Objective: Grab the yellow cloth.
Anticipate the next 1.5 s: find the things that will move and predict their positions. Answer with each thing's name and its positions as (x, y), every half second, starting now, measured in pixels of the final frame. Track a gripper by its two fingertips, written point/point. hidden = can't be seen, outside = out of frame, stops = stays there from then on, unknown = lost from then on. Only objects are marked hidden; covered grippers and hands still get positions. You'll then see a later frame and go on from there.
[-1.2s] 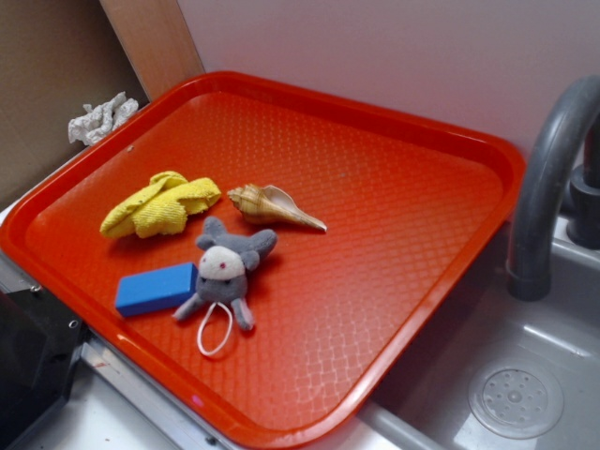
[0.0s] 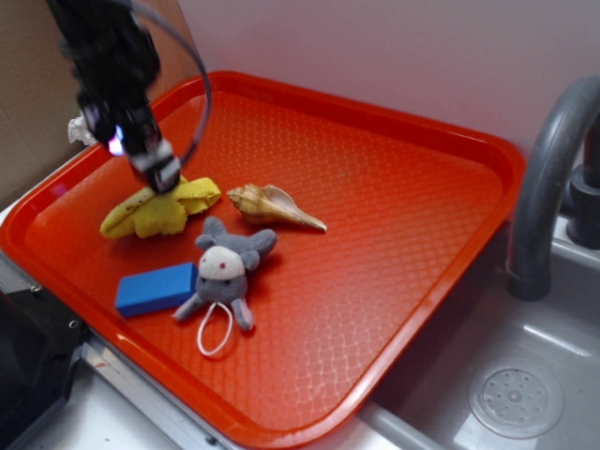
yellow cloth: (160, 206) (161, 217) (127, 199) (88, 87)
robot's right gripper: (138, 140)/(173, 172) (159, 206)/(187, 227) (152, 195)/(167, 206) (80, 69)/(96, 72)

